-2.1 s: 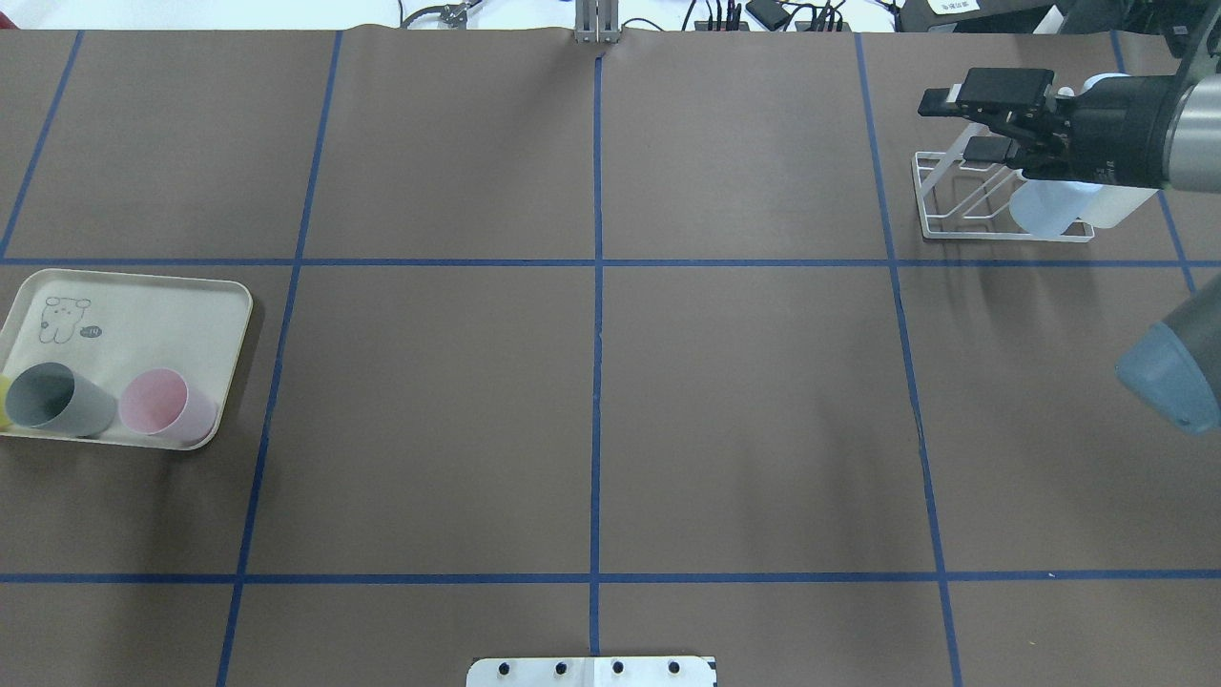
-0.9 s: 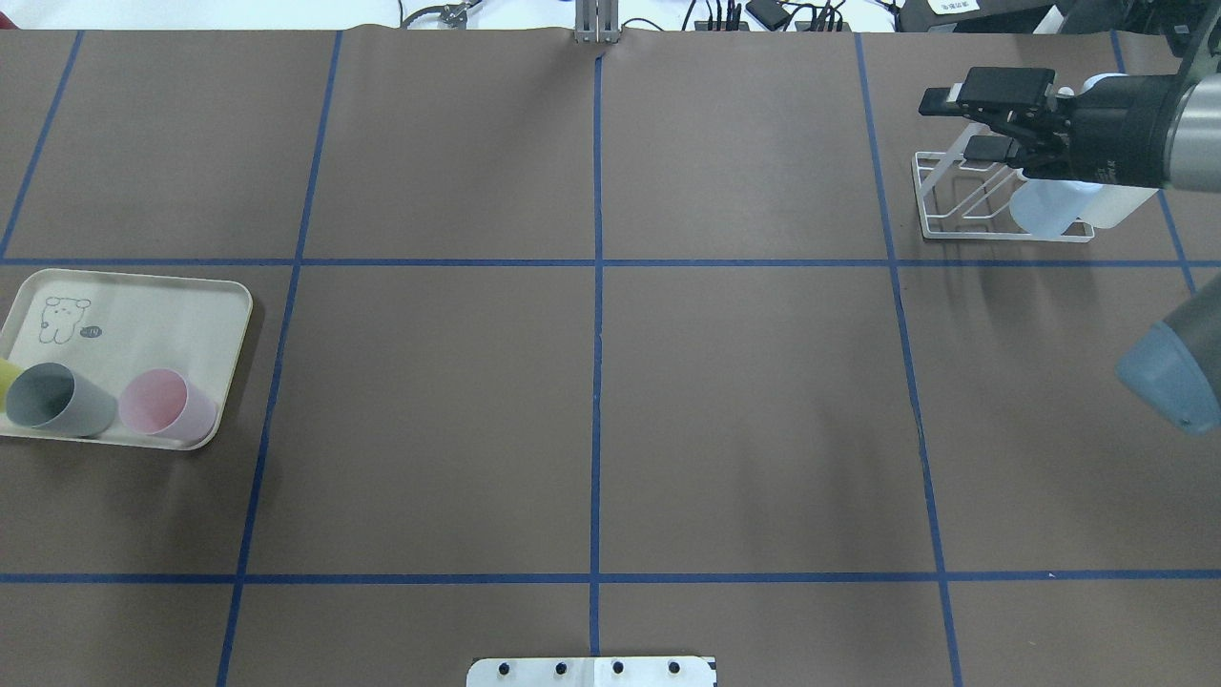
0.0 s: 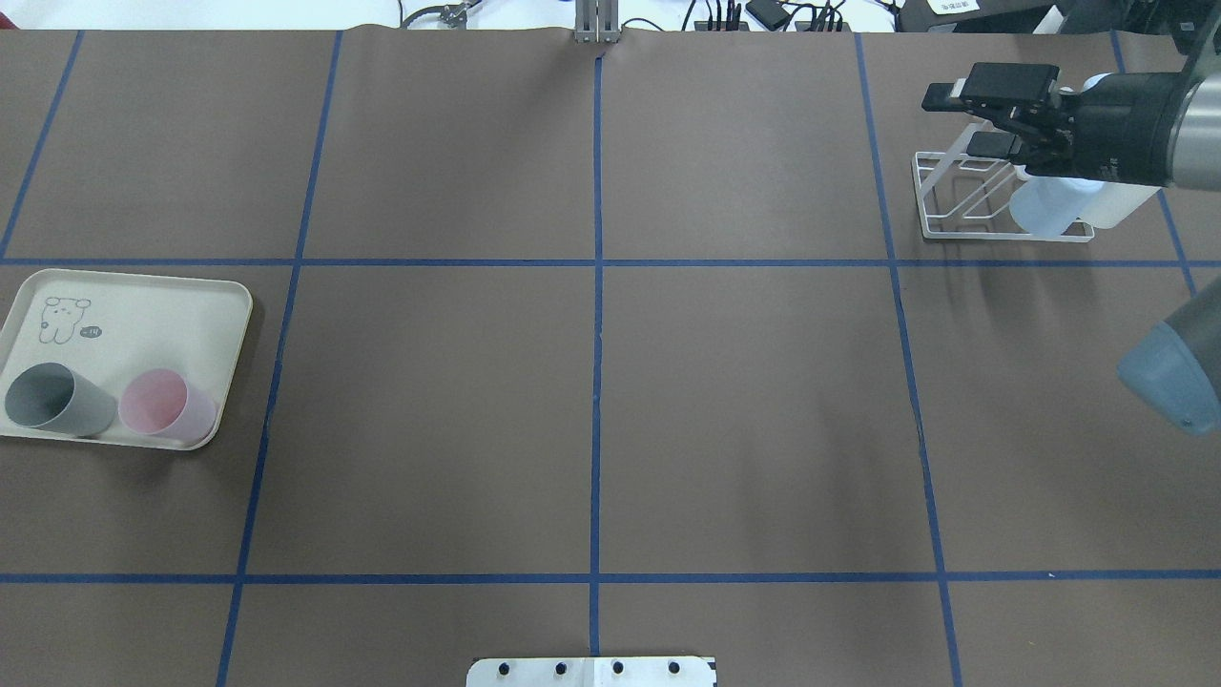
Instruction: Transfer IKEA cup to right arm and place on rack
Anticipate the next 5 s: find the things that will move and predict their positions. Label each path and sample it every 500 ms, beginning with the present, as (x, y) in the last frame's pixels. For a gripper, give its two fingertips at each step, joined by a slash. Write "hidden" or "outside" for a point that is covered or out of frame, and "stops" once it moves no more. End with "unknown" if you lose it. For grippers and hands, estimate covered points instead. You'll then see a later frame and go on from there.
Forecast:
yellow cup: hidden (76, 51) (236, 47) (341, 37) (415, 28) (481, 48) (538, 93) (589, 103) (617, 98) (628, 107) (649, 109)
robot's left gripper: outside (51, 51)/(53, 51) (213, 74)/(214, 73) (341, 73)/(341, 72) (402, 65)/(402, 62) (475, 104)/(474, 101) (535, 149)/(534, 146) (586, 157)/(585, 155) (611, 151)/(610, 148) (623, 161)/(622, 159) (646, 168)/(645, 166)
robot's right gripper: (926, 100)/(966, 142) (931, 104)/(972, 147) (929, 93)/(966, 143) (923, 55)/(948, 121) (835, 1)/(850, 87) (739, 30)/(744, 116) (702, 45)/(705, 129) (688, 38)/(691, 124) (683, 44)/(687, 129) stops

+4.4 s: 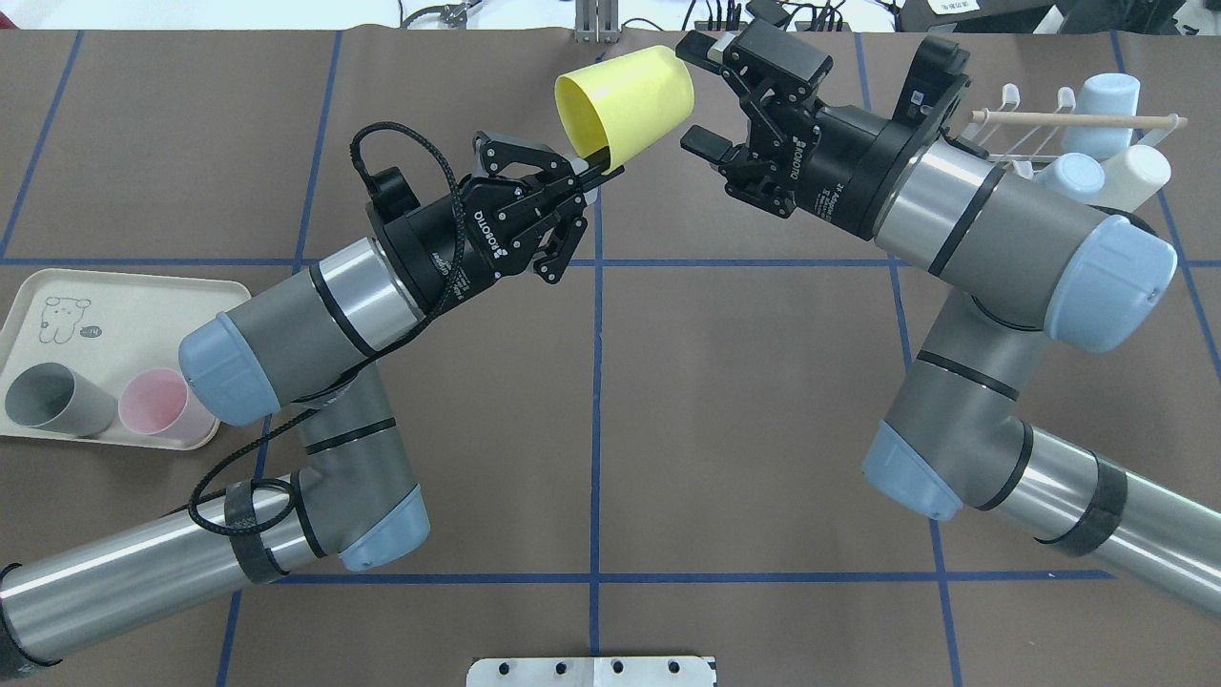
yellow cup: (624, 107) (645, 109) (666, 110) (674, 112) (675, 114) (675, 112) (695, 90) (746, 55) (827, 31) (932, 29) (1011, 35)
robot's left gripper: (619, 158)/(619, 155) (644, 168)/(643, 165) (659, 165)/(659, 163) (673, 163)/(673, 160) (674, 167)/(673, 165) (677, 175)/(670, 155) (672, 212)/(640, 120) (633, 201)/(603, 108) (577, 153)/(568, 62) (523, 111)/(540, 19) (399, 115)/(441, 51)
robot's right gripper: (682, 46)/(686, 131) (681, 46)/(685, 131) (682, 45)/(686, 130) (682, 44)/(686, 128) (682, 41)/(685, 121) (681, 42)/(681, 107) (695, 25)/(695, 89) outside/(753, 46) outside/(856, 4) outside outside

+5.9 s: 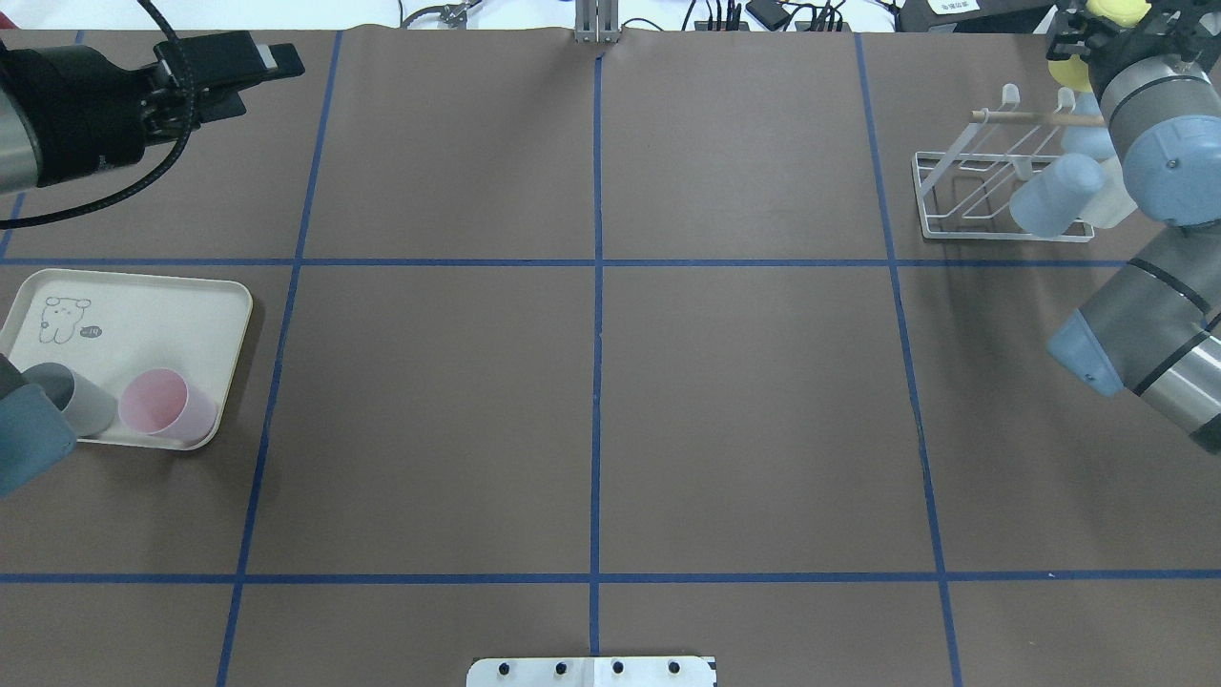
yellow cup: (1093, 38) (1077, 37) (1079, 43) (1077, 59) (1074, 74) (1070, 90) (1043, 119) stops
robot's left gripper: (243, 99)/(296, 62) (237, 105)/(291, 68) (239, 107)/(292, 72) (240, 109)/(293, 73) (241, 109)/(295, 74) (242, 109)/(296, 73) (244, 109)/(297, 72) (245, 106)/(298, 69) (232, 111)/(287, 79) (73, 144)/(138, 147) outside
robot's right gripper: (1076, 6)/(1138, 9) (1060, 3)/(1121, 5) (1060, 13)/(1120, 15) (1058, 37)/(1117, 38) (1055, 56)/(1114, 57) (1049, 62)/(1107, 62) (1035, 71)/(1112, 70) (1042, 55)/(1123, 52) outside outside (1039, 41)/(1114, 55)

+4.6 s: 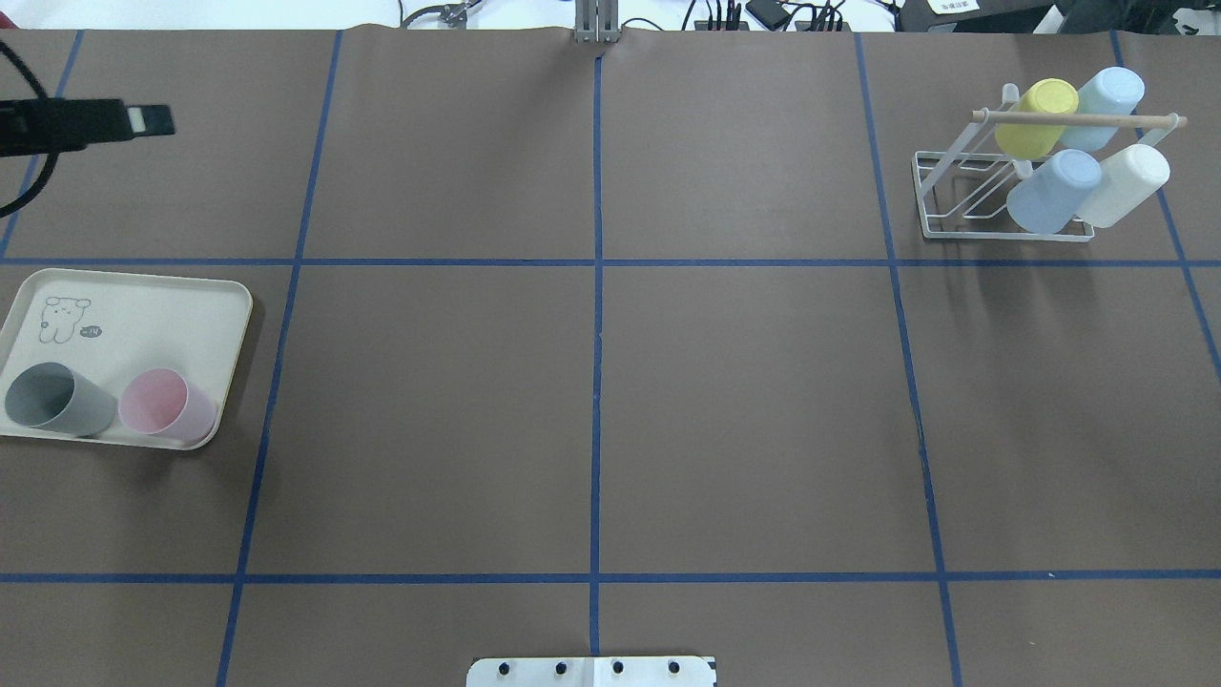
robot's left gripper: (52, 158)/(118, 165) outside outside outside outside/(3, 368) outside/(25, 390) outside/(38, 400) outside/(39, 398) (10, 375)/(46, 398) (21, 381)/(49, 399) (36, 388)/(38, 389)
robot's right gripper: (1118, 4)/outside (1025, 43)/(1098, 60) (924, 73)/(980, 109) (885, 68)/(934, 115) (862, 62)/(909, 114) stops

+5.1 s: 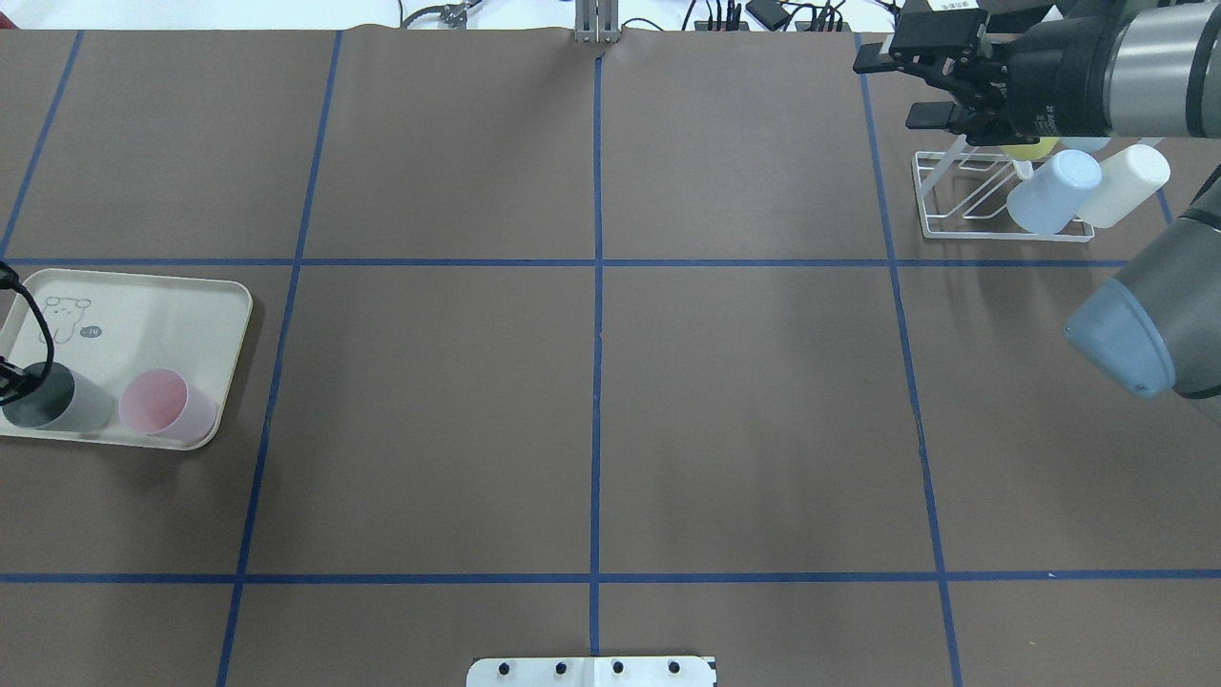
grey cup: (55, 399) (17, 347) hidden (21, 55) (170, 21) (300, 12) (379, 23) (457, 34) (533, 45) (570, 63) (580, 73)
robot's left gripper: (30, 383)/(31, 384) outside outside outside (137, 49)/(137, 46) (333, 43)/(333, 40) (417, 33)/(416, 29) (476, 72)/(475, 68) (531, 100)/(530, 97) (567, 117)/(566, 114) (576, 129)/(575, 126)
robot's right gripper: (858, 64)/(906, 115) (858, 62)/(905, 115) (858, 59)/(904, 114) (859, 55)/(903, 114) (851, 32)/(890, 99) (798, 22)/(825, 101) outside/(756, 82) outside/(707, 81) (671, 21)/(685, 111) (658, 38)/(672, 128) (653, 39)/(666, 130)

